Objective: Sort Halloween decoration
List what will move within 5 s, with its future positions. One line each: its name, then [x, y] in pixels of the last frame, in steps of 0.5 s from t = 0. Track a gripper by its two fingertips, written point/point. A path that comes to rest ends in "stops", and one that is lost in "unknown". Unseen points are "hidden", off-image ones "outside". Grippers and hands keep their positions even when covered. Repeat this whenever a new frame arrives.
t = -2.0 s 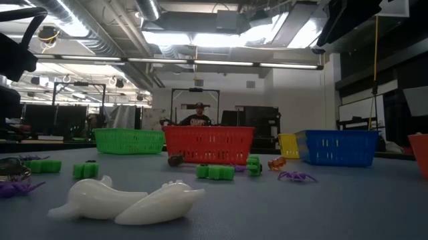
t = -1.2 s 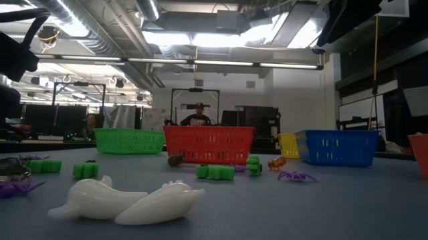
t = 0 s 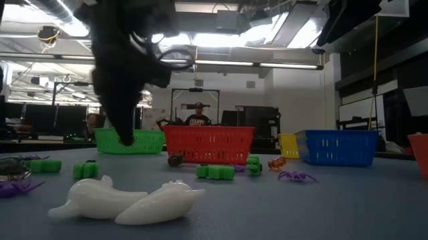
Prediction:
robot's left gripper: [127, 142]/[127, 142] [165, 120]/[166, 120] [173, 94]/[174, 94] [147, 110]/[148, 110] stops
robot's right gripper: [326, 42]/[318, 45] [326, 42]/[318, 45] [326, 42]/[318, 45] [329, 47]/[319, 51] [310, 25]/[296, 42] [295, 66]/[285, 82] [294, 95]/[275, 105] [296, 126]/[281, 130] [291, 174]/[284, 166] [298, 187]/[288, 178] [301, 189]/[295, 184]

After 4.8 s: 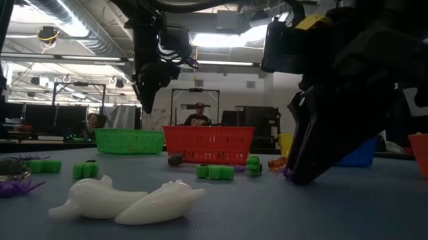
purple toy spider: [296, 174] [295, 171] [289, 157] hidden hidden [320, 51] [324, 77] [330, 101] hidden hidden hidden
robot's left gripper: [146, 111]/[149, 112] [146, 111]/[149, 112] [146, 111]/[149, 112] [146, 111]/[149, 112] [147, 111]/[150, 112] [148, 111]/[151, 112] [153, 110]/[157, 112] [156, 110]/[160, 111] [163, 108]/[166, 109] [180, 92]/[182, 93] [184, 71]/[186, 62]
robot's right gripper: [300, 188]/[293, 182] [300, 189]/[295, 185] [289, 165]/[283, 162] [297, 91]/[289, 92] [310, 19]/[305, 20] [319, 39]/[317, 40] [322, 75]/[319, 75] [331, 110]/[327, 107] [328, 108]/[325, 105] [322, 103]/[316, 99] [322, 103]/[316, 99]

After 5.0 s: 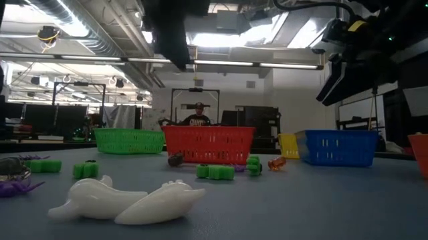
white toy ghost: [98, 199] [98, 199] [98, 199] [98, 199] [98, 199] [101, 199] [111, 198] [116, 197] stops
robot's left gripper: [184, 71]/[186, 62] [162, 11]/outside [138, 8]/outside [145, 64]/[100, 32] [129, 164]/[68, 163] [124, 207]/[60, 222] [121, 209]/[78, 220] [121, 209]/[83, 219] [122, 209]/[85, 219] [117, 210]/[92, 217] [116, 211]/[93, 217]

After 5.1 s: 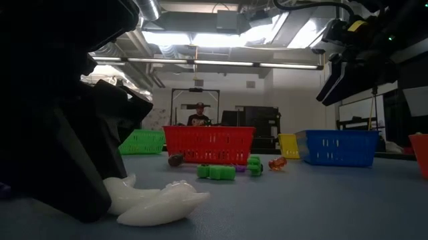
white toy ghost: [119, 197] [119, 196] [128, 187] [182, 142] [257, 104] hidden hidden [299, 92] hidden hidden hidden
robot's left gripper: [116, 211]/[94, 217] [114, 211]/[98, 216] [118, 205]/[104, 208] [170, 150]/[164, 149] [269, 93]/[270, 91] [291, 62]/[293, 62] [281, 62]/[283, 61] [296, 86]/[298, 86] [294, 94]/[300, 93] [290, 96]/[302, 93] [302, 80]/[313, 74]
robot's right gripper: [322, 103]/[316, 99] [322, 103]/[316, 99] [322, 103]/[316, 99] [322, 103]/[316, 99] [321, 103]/[316, 99] [320, 57]/[309, 65] outside outside stops

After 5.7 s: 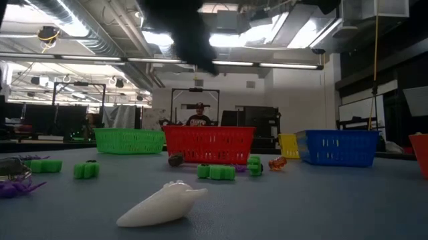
green toy figure: [215, 172] [215, 172] [215, 172] [215, 172] [216, 172] [217, 173] [233, 134] [258, 67] [274, 18] [279, 6] [281, 4]
robot's left gripper: [220, 72]/[215, 54] [208, 102]/[203, 91] [219, 152]/[215, 152] [212, 175]/[207, 182] [210, 178]/[208, 181] [209, 179]/[208, 180] [218, 153]/[218, 153] [261, 64]/[262, 63] [272, 17]/[273, 16] [273, 11]/[275, 10] [273, 11]/[275, 10]
robot's right gripper: outside/[303, 0] outside/[302, 3] [306, 7]/[293, 24] [302, 23]/[289, 37] [302, 23]/[289, 38] [302, 23]/[289, 38] [301, 23]/[289, 38] outside/[275, 20] outside/[277, 21] outside/[278, 21] [276, 1]/[277, 14]

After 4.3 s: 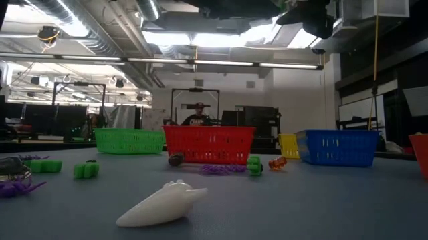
robot's left gripper: [273, 11]/[275, 10] [273, 11]/[275, 10] [273, 11]/[275, 10] [275, 9]/[279, 7] [272, 13]/[281, 10] [271, 15]/[281, 12] [271, 16]/[281, 13] [270, 18]/[280, 15] [271, 16]/[280, 13] [264, 0]/outside outside
robot's right gripper: outside/[277, 21] outside/[278, 18] [276, 6]/[277, 10] [277, 6]/[277, 9] [310, 23]/[310, 26] [413, 56]/[412, 58] outside outside outside stops

